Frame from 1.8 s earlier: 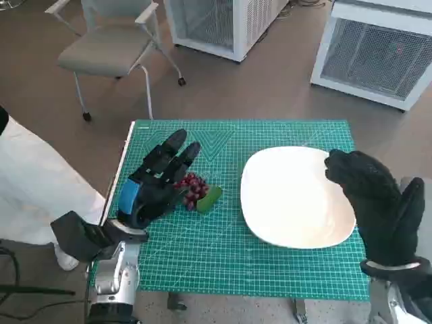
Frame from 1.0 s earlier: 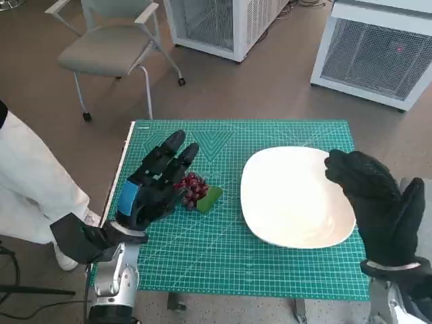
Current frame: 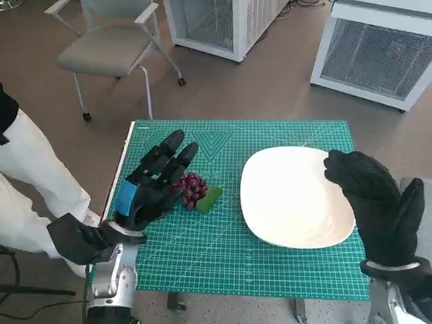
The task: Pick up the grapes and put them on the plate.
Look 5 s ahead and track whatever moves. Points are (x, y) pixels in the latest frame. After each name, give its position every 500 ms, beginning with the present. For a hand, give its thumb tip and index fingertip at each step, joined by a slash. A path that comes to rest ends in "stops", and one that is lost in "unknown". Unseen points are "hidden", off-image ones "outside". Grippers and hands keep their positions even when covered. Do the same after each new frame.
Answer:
left robot hand: (183, 191)/(180, 132) (174, 204)/(173, 140) (166, 216)/(166, 147) (170, 221)/(169, 153) (184, 209)/(182, 148) (189, 202)/(193, 153) (189, 203)/(197, 160) (188, 203)/(200, 167) (188, 203)/(199, 170) (188, 202)/(197, 171) (187, 201)/(198, 175)

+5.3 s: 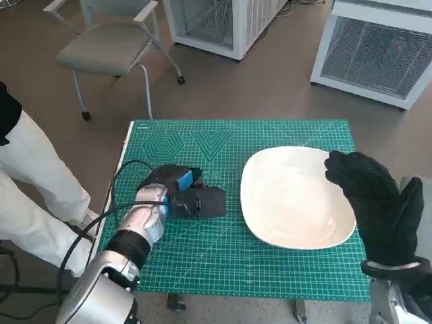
bunch of red grapes with green leaf: (183, 191) (182, 191) (186, 176) (190, 166) (194, 159) (208, 158) (253, 157) (288, 156) (299, 161) (290, 169) hidden
left robot hand: (187, 200)/(199, 176) (184, 199)/(195, 176) (189, 185)/(203, 161) (190, 174)/(206, 148) (189, 167)/(206, 136) (202, 165)/(221, 134) (246, 164)/(270, 127) (283, 161)/(315, 124) (298, 162)/(338, 126) (296, 163)/(346, 133) (302, 161)/(349, 126)
right robot hand: (416, 180)/(334, 154) (416, 180)/(333, 154) (417, 177)/(334, 151) (418, 177)/(334, 150) (418, 176)/(334, 149) (419, 177)/(335, 149) (421, 178)/(335, 148) (427, 182)/(342, 152) (431, 186)/(348, 154) (431, 191)/(352, 154) (431, 193)/(353, 156)

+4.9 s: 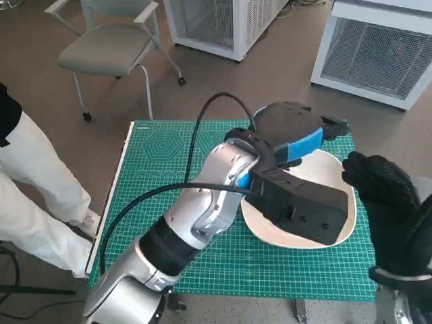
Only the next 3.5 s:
left robot hand: (299, 161)/(348, 129) (291, 159)/(324, 115) (259, 158)/(269, 103) (206, 173)/(205, 119) (198, 180)/(195, 126) (196, 182)/(193, 126) (196, 184)/(194, 129) (197, 186)/(195, 130)
right robot hand: (431, 193)/(353, 155) (431, 193)/(352, 156) (431, 194)/(352, 156) (431, 190)/(346, 158) (430, 189)/(346, 157) (428, 188)/(344, 157) (428, 186)/(343, 157) (427, 184)/(342, 155)

